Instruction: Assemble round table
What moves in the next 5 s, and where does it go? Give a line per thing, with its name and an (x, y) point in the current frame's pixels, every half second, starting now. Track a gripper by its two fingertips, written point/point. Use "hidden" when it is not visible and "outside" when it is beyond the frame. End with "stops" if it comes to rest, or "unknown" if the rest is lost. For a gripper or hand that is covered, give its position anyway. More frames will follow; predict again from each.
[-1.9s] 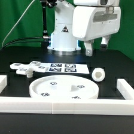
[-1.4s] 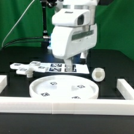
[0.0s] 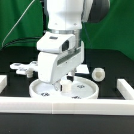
white round tabletop: (64, 89) (63, 90) (67, 90) (77, 91) (83, 91) (88, 91) stops
gripper: (58, 91)/(69, 83) (61, 90)/(67, 84) (64, 90)/(70, 85) (74, 91)/(79, 85) (82, 91)/(86, 85) (86, 91)/(90, 85) (85, 91)/(92, 83) (81, 85)/(91, 76) (82, 72)/(94, 66) (81, 72)/(96, 67) (82, 70)/(102, 68)

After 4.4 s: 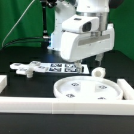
white cylindrical table leg: (99, 73) (99, 73) (99, 73) (99, 73) (99, 73) (99, 73) (99, 73) hidden hidden hidden (98, 66)
gripper: (82, 72)/(95, 67) (81, 70)/(101, 68) (83, 69)/(104, 69) (85, 68)/(105, 70) (85, 69)/(104, 71) (85, 70)/(105, 72) (87, 70)/(106, 72) (88, 72)/(107, 74) (89, 76)/(108, 78) (93, 76)/(105, 77) (92, 66)/(105, 67)

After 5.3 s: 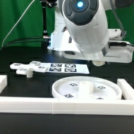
white cylindrical table leg: (98, 60) (99, 59) (99, 60) (99, 61) (98, 62) (91, 62) (87, 65) (87, 67) (88, 66) (88, 69) (88, 71)
gripper: (93, 62)/(105, 63) (92, 61)/(106, 61) (94, 58)/(108, 57) (93, 56)/(108, 54) (89, 57)/(104, 56) (84, 57)/(99, 56) (79, 59)/(94, 58) (81, 61)/(96, 60) (80, 59)/(95, 59) (81, 62)/(96, 61) (81, 66)/(95, 66)

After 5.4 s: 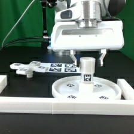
gripper: (81, 67)/(95, 66) (76, 62)/(99, 61) (77, 55)/(101, 54) (76, 58)/(99, 56) (76, 61)/(99, 58) (75, 64)/(98, 62) (80, 65)/(94, 64) (81, 65)/(95, 64) (80, 65)/(94, 64) (82, 64)/(92, 65) (88, 64)/(93, 66)

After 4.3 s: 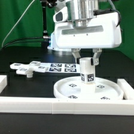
gripper: (81, 64)/(93, 65) (87, 64)/(93, 65) (89, 63)/(93, 66) (85, 63)/(98, 65) (80, 62)/(102, 63) (79, 64)/(103, 62) (82, 65)/(102, 62) (84, 66)/(100, 61) (88, 70)/(95, 64) (91, 72)/(90, 64) (91, 71)/(85, 65)

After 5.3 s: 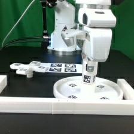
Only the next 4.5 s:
gripper: (89, 71)/(85, 66) (89, 71)/(85, 66) (85, 70)/(89, 66) (83, 70)/(92, 67) (82, 69)/(95, 67) (82, 68)/(96, 68) (84, 67)/(97, 70) (88, 67)/(98, 70) (85, 67)/(102, 71) (82, 68)/(104, 70)

